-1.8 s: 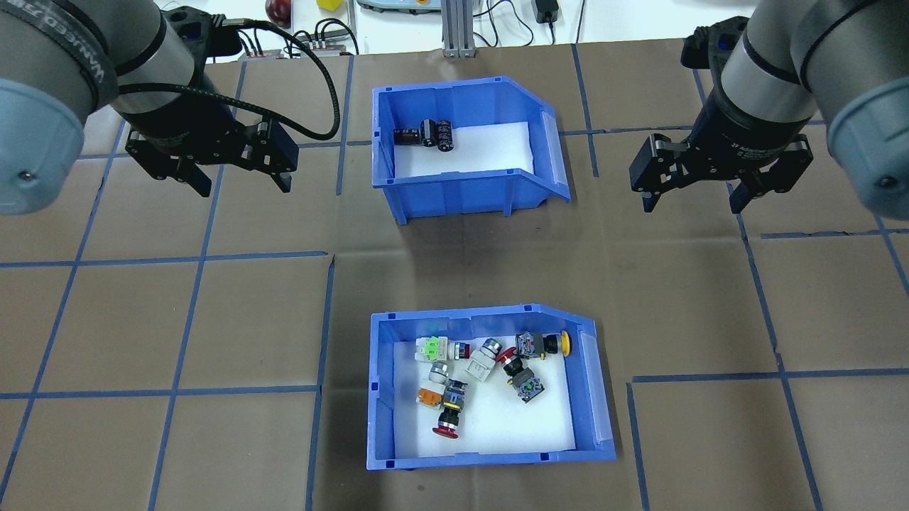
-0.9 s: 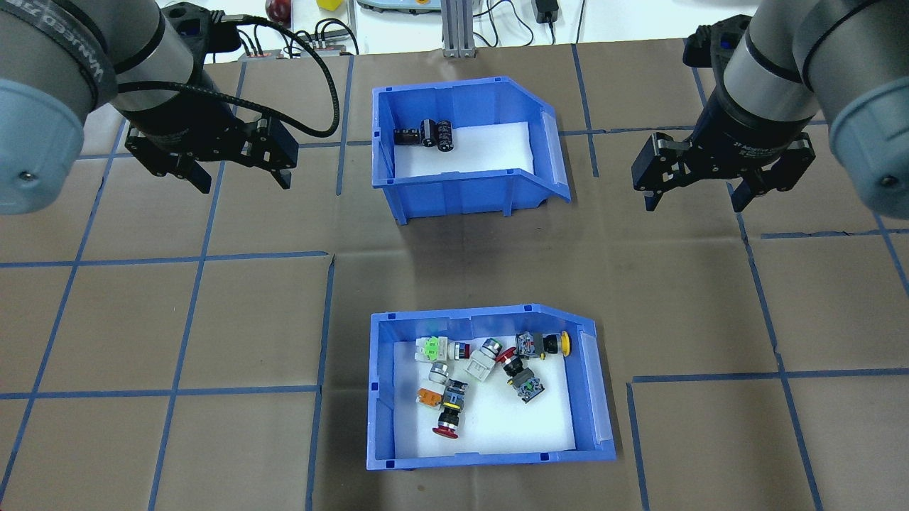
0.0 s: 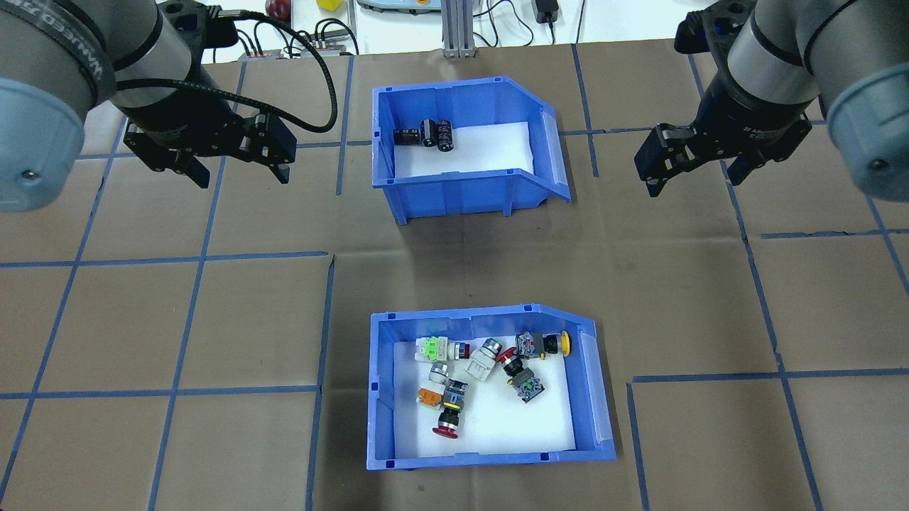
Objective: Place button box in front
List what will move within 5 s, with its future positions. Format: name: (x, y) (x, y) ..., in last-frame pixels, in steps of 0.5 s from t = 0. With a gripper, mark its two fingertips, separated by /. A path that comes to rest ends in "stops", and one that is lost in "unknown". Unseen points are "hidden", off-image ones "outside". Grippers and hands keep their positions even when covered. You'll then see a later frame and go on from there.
blue bin with black capacitors: (467, 149) (467, 149) (467, 149) (467, 149) (467, 149) (467, 149) (467, 149) (467, 149) (467, 147) (468, 138) (496, 107)
robot's left gripper: (210, 180)/(283, 176) (211, 182)/(284, 178) (218, 205)/(290, 199) (233, 274)/(304, 263) (292, 333)/(360, 302) (364, 430)/(405, 366) outside/(435, 437) outside/(449, 456) (464, 509)/(460, 439) (464, 504)/(461, 446) (468, 473)/(468, 464)
robot's right gripper: (653, 189)/(730, 179) (646, 159)/(708, 133) (628, 140)/(660, 95) (571, 131)/(583, 83) (496, 155)/(496, 108) (453, 171)/(449, 124) (446, 184)/(443, 139) (453, 195)/(451, 168) (463, 184)/(462, 178) (462, 174)/(462, 171) (489, 144)/(489, 140)

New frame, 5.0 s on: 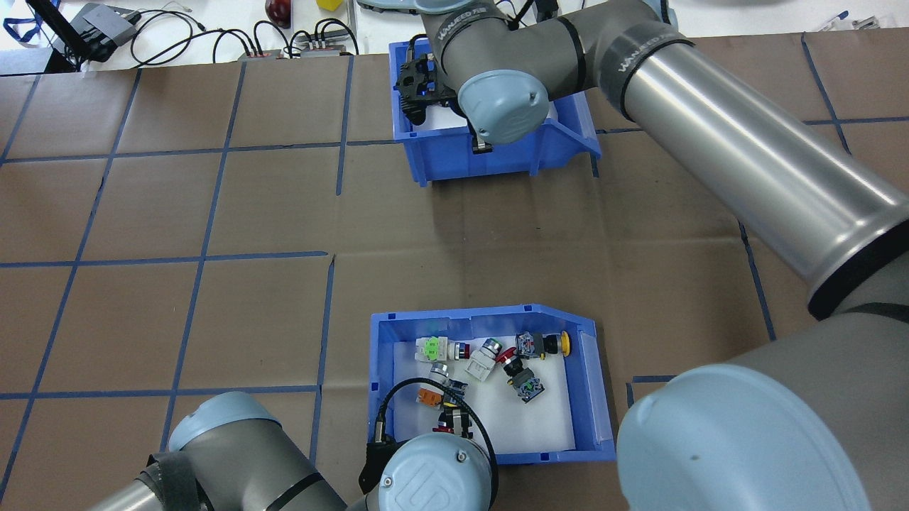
blue bin with push buttons: (487, 387) (487, 384) (455, 336) (419, 282) (395, 220) (427, 163) (451, 151) (473, 146) (484, 152) (484, 162) (484, 162)
blue bin with black capacitors: (491, 108) (540, 98) (579, 106) (622, 115) (700, 124) (729, 153) (744, 163) (756, 169) (759, 172) (761, 176) (757, 198)
robot's left gripper: (467, 477)/(466, 463) (475, 456)/(475, 456) (450, 409)/(450, 409) (402, 349)/(402, 349) (379, 281)/(379, 281) (412, 216)/(412, 215) (450, 202)/(450, 200) (463, 195)/(463, 188) (468, 212)/(471, 170) (458, 217)/(463, 165) (371, 241)/(401, 188)
robot's right gripper: (485, 147)/(485, 143) (537, 132)/(537, 128) (568, 146)/(567, 142) (625, 149)/(624, 145) (708, 161)/(707, 157) (742, 196)/(741, 191) (763, 216)/(762, 211) (775, 217)/(774, 212) (781, 219)/(779, 214) (784, 223)/(783, 218) (782, 246)/(780, 240)

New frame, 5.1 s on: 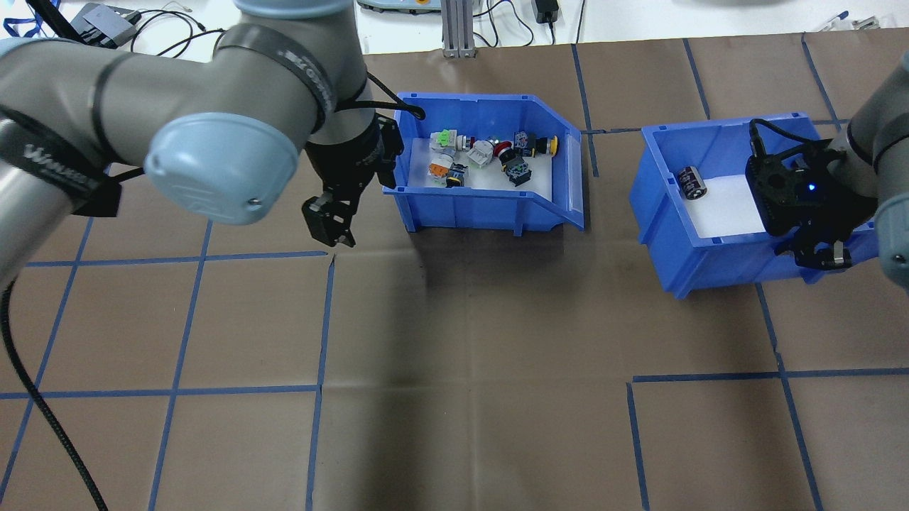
blue bin with black capacitors: (756, 203) (744, 256) (726, 280) (685, 288) (643, 285) (563, 289) (517, 300) (517, 310) (517, 306) stops
robot's left gripper: (350, 239)/(387, 187) (276, 217)/(350, 189) (280, 192)/(352, 200) (219, 176)/(290, 185) (208, 204)/(277, 210) (216, 221)/(285, 231) (193, 204)/(268, 213) (182, 199)/(261, 206) (183, 210)/(262, 214) (185, 215)/(263, 219) (186, 219)/(264, 220)
robot's right gripper: (782, 255)/(780, 249) (767, 319)/(765, 313) (746, 349)/(745, 342) (692, 361)/(691, 353) (642, 358)/(642, 350) (554, 357)/(554, 349) (508, 367)/(508, 359) (505, 402)/(507, 338) (524, 376)/(531, 312) (583, 313)/(605, 250) (644, 247)/(693, 195)

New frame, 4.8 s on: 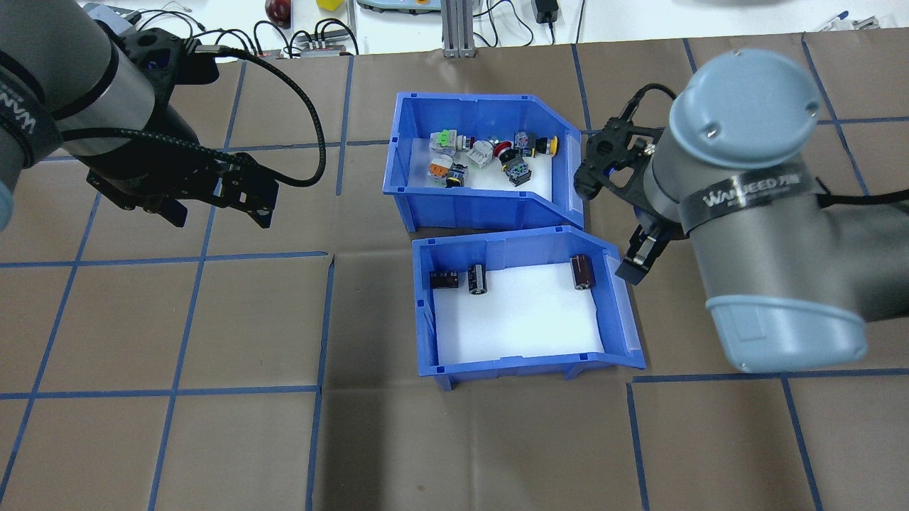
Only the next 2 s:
robot's right gripper: (627, 266)/(663, 207) (661, 221)/(731, 190) (650, 202)/(727, 197) (645, 203)/(724, 208) (651, 199)/(732, 207)

